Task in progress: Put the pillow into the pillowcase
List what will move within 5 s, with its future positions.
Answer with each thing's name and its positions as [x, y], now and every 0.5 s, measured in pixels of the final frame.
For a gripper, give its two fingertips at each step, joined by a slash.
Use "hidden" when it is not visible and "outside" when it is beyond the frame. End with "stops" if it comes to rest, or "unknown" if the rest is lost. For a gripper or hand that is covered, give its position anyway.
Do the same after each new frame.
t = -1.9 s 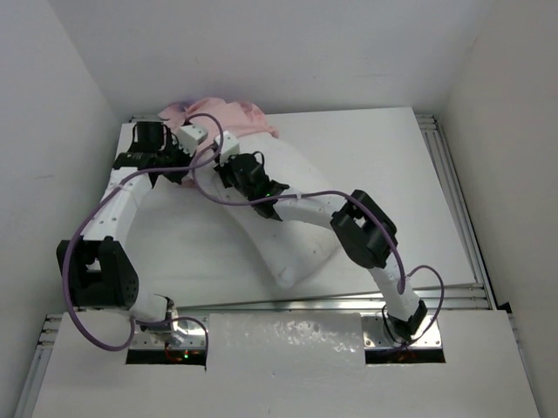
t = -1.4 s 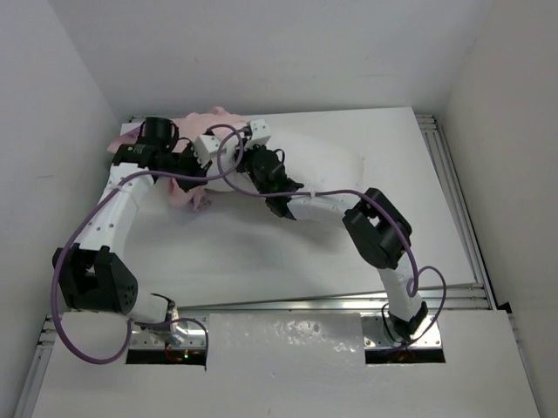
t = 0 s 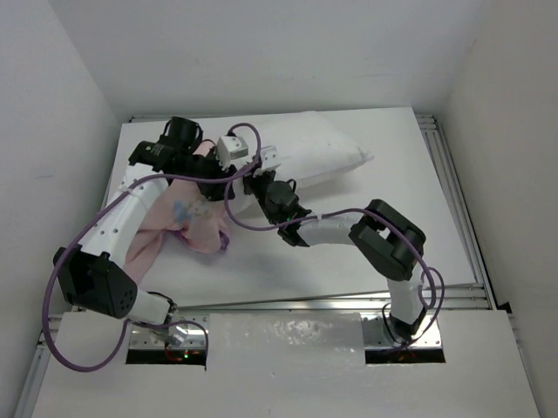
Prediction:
white pillow: [289, 163] [285, 177] [278, 192] [267, 214] [257, 233] [247, 243] [244, 250] [257, 252] [260, 241] [263, 229] [260, 232]
pink and purple pillowcase: [181, 214] [177, 218] [175, 213] [174, 201] [173, 186] [175, 167] [188, 156] [225, 151] [225, 141] [234, 138] [231, 137]
robot's left gripper: [231, 188]/[235, 196] [216, 174]/[230, 195] [198, 150]/[220, 158] [216, 155]/[217, 155] [225, 150]/[226, 151] [228, 155]/[229, 156] [232, 161]/[233, 161] [249, 170]/[250, 171] [272, 180]/[274, 182] [201, 126]/[230, 142] [175, 195]/[176, 195]
robot's right gripper: [241, 162]/[242, 162] [234, 221]/[248, 204] [251, 140]/[276, 122] [273, 156]/[274, 156] [249, 225]/[263, 208] [240, 173]/[259, 157] [239, 202]/[240, 202] [267, 185]/[268, 185] [272, 180]/[273, 180] [290, 165]/[312, 169] [258, 145]/[282, 130]

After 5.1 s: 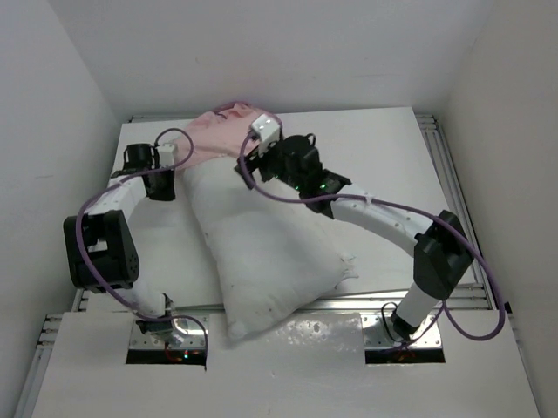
white pillow: [260, 233] [261, 233] [263, 230] [266, 217] [275, 202] [276, 201] [275, 202] [273, 203] [271, 204] [276, 189] [287, 164]
pink and purple pillowcase: [230, 138] [239, 137] [245, 135] [251, 129] [270, 118] [272, 117] [268, 116] [260, 119] [252, 126] [237, 130] [216, 132]
robot's left gripper: [175, 196]/[175, 197] [189, 194]/[194, 194] [190, 186]/[196, 185] [172, 179]/[183, 180] [206, 151]/[223, 155] [218, 139]/[233, 143] [238, 150]/[238, 151] [219, 159]/[220, 159] [212, 164]/[213, 164] [224, 170]/[224, 170] [231, 179]/[231, 180]
robot's right gripper: [237, 165]/[259, 145] [212, 205]/[230, 180] [216, 199]/[238, 175] [266, 153]/[270, 153] [277, 154]/[280, 154] [276, 155]/[279, 155] [271, 154]/[285, 151] [227, 168]/[252, 150] [214, 158]/[229, 150] [229, 126]/[230, 126] [240, 116]/[241, 117]

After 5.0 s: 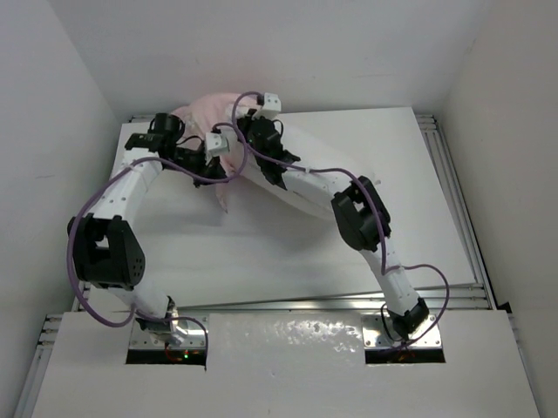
white pillow: [288, 161] [287, 181] [290, 188] [291, 189] [292, 190] [294, 192] [295, 195] [285, 201] [273, 210] [274, 216] [267, 216]
pink and purple pillowcase: [214, 132] [214, 141] [217, 147] [217, 148] [218, 150] [218, 149] [218, 149] [222, 143] [230, 137] [238, 141] [227, 142]
robot's left gripper: [230, 180]/[230, 181] [196, 160]/[210, 168] [190, 163]/[195, 164] [226, 150]/[227, 151] [246, 155]/[247, 156] [198, 148]/[222, 158] [213, 143]/[214, 144] [266, 134]/[267, 135] [261, 127]/[262, 128] [232, 167]/[233, 168] [222, 152]/[239, 164]
robot's right gripper: [241, 119]/[242, 119] [232, 150]/[233, 150] [232, 150]/[233, 150] [228, 153]/[229, 153] [230, 151]/[231, 150] [229, 160]/[230, 160] [232, 164]/[233, 164] [232, 139]/[233, 138] [224, 129]/[225, 129] [229, 188]/[249, 167] [287, 151]/[311, 143]

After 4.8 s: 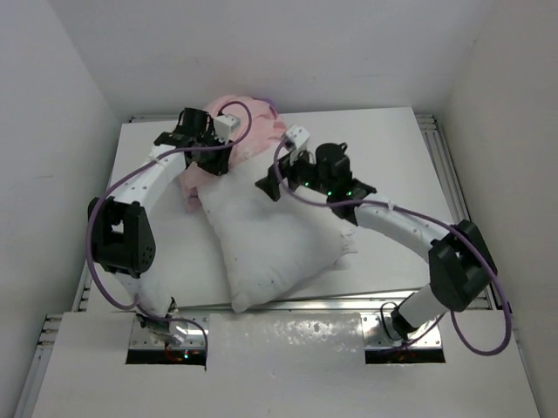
white pillow: [269, 216] [265, 216] [268, 216] [261, 222] [265, 217] [265, 203] [264, 197] [264, 197] [263, 197] [263, 190] [259, 175]
pink and purple pillowcase: [231, 141] [218, 144] [222, 135] [222, 139] [230, 140] [249, 125] [255, 123] [255, 124] [258, 124] [259, 123] [244, 114]
robot's left gripper: [222, 167]/[229, 171] [266, 119]/[284, 137] [271, 142]/[272, 144] [284, 139]/[285, 140] [293, 151]/[294, 152] [284, 159]/[288, 164] [265, 108]/[289, 126] [164, 157]/[184, 157] [185, 165]/[205, 166] [211, 166]/[212, 166] [211, 162]/[212, 162]
robot's right gripper: [256, 182]/[277, 161] [279, 148]/[296, 146] [280, 164]/[284, 164] [268, 171]/[269, 170] [273, 149]/[273, 149] [283, 142]/[292, 144] [299, 154]/[323, 149] [210, 156]/[236, 135] [211, 188]/[232, 167] [225, 174]/[227, 173] [227, 140]/[228, 140]

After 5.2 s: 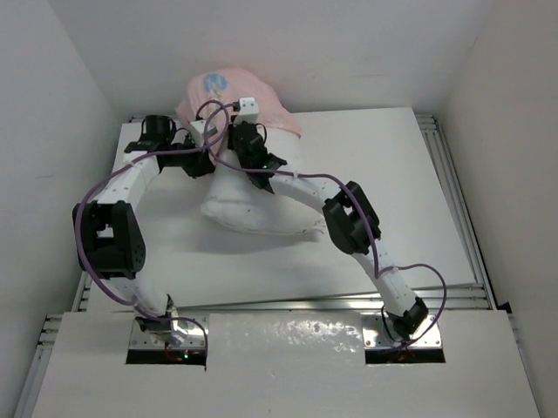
white pillow: [257, 168] [259, 167] [262, 173] [261, 178] [253, 185] [245, 191] [244, 186] [244, 174] stops
pink and purple pillowcase: [235, 109] [233, 115] [226, 130] [219, 138] [212, 134] [205, 131] [214, 130] [239, 118] [259, 120] stops
robot's left gripper: [217, 169]/[218, 170] [230, 180]/[230, 181] [207, 204]/[209, 206] [222, 126]/[238, 145] [261, 125]/[272, 136] [267, 127]/[268, 127] [279, 137]/[280, 137] [281, 160]/[281, 160] [241, 149]/[261, 166] [166, 136]/[182, 141] [174, 164]/[195, 170]
robot's right gripper: [233, 124]/[234, 124] [231, 124]/[232, 124] [233, 157]/[257, 138] [301, 132]/[322, 130] [288, 162]/[298, 162] [274, 178]/[274, 178] [261, 143]/[262, 142] [272, 141]/[273, 142] [273, 170]/[291, 163] [304, 181]/[325, 177] [292, 169]/[307, 165]

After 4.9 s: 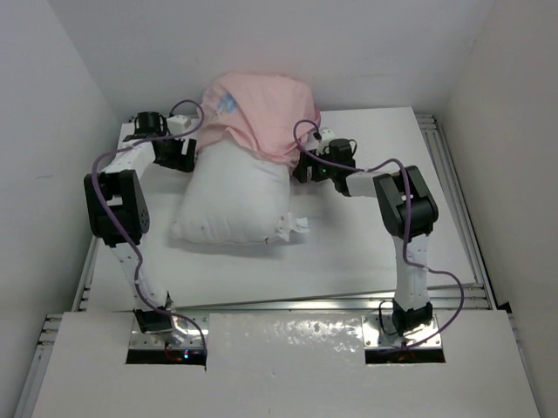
white pillow: [245, 172] [246, 177] [247, 173] [252, 46] [258, 30] [252, 36] [252, 50] [248, 59] [238, 46] [235, 49] [235, 74]
pink and purple pillowcase: [258, 119] [258, 123] [256, 130] [251, 121] [252, 115] [247, 129] [248, 136] [248, 143] [237, 117] [234, 116] [239, 146]
robot's left gripper: [173, 163]/[193, 168] [193, 168]/[194, 168] [193, 166]/[194, 167] [161, 51]/[162, 51] [128, 15]/[129, 15] outside [116, 3]/[118, 3] [124, 37]/[126, 37] [116, 29]/[118, 30] [112, 44]/[114, 45] [124, 38]/[126, 39]
robot's right gripper: [294, 173]/[312, 169] [297, 177]/[297, 177] [289, 160]/[289, 160] [327, 57]/[326, 57] [348, 4]/[349, 4] outside [354, 14]/[355, 14] [360, 34]/[361, 34] [342, 35]/[343, 35] [361, 19]/[362, 19] [329, 46]/[330, 46]

